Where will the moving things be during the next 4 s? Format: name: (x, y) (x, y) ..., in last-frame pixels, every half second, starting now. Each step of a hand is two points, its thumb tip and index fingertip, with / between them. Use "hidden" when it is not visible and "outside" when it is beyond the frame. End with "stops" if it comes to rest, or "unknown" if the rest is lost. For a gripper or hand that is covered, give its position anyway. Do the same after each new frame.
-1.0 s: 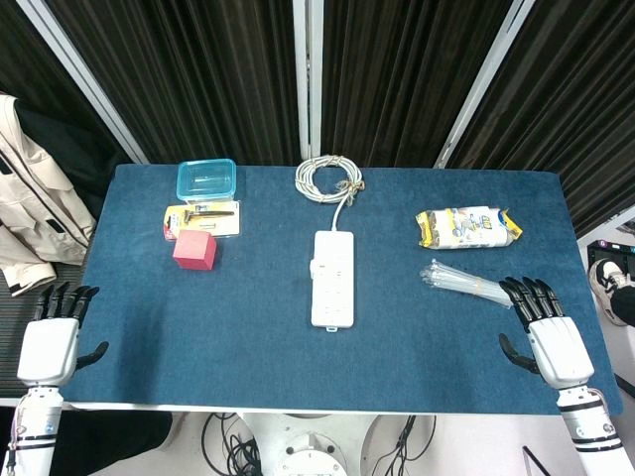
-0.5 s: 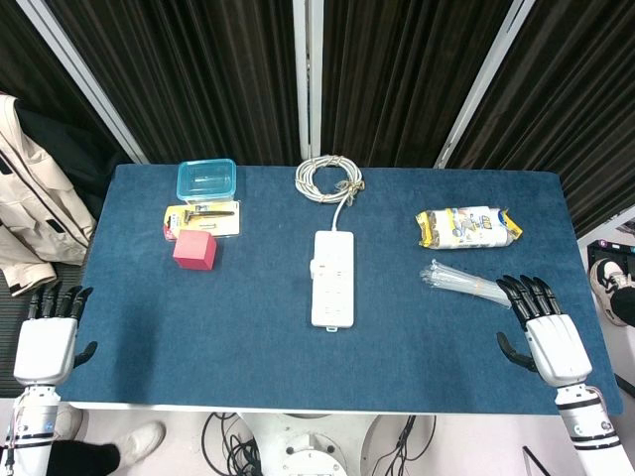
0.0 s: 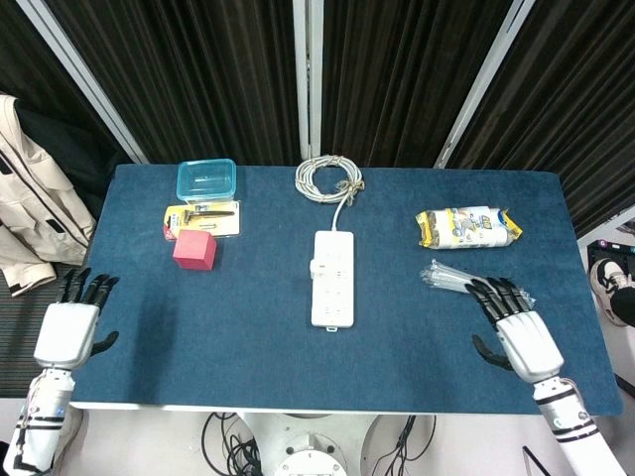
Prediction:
small white plug adapter: (319, 269) (319, 269) (319, 269) (319, 269) (319, 268) (318, 266) (313, 261) (296, 257) (277, 262)
left robot hand: (117, 333)/(118, 279) (230, 298)/(248, 253) (294, 294)/(315, 257) (318, 289)/(336, 264) (324, 278)/(334, 267) (325, 276)/(333, 265) (321, 270)/(328, 258) (299, 267)/(313, 246) (275, 277)/(298, 242)
right robot hand: (473, 336)/(466, 285) (370, 343)/(342, 302) (353, 342)/(327, 303) (349, 341)/(323, 303) (349, 340)/(323, 303) (348, 340)/(323, 303) (350, 341)/(324, 303) (354, 337)/(329, 298) (359, 333)/(333, 293)

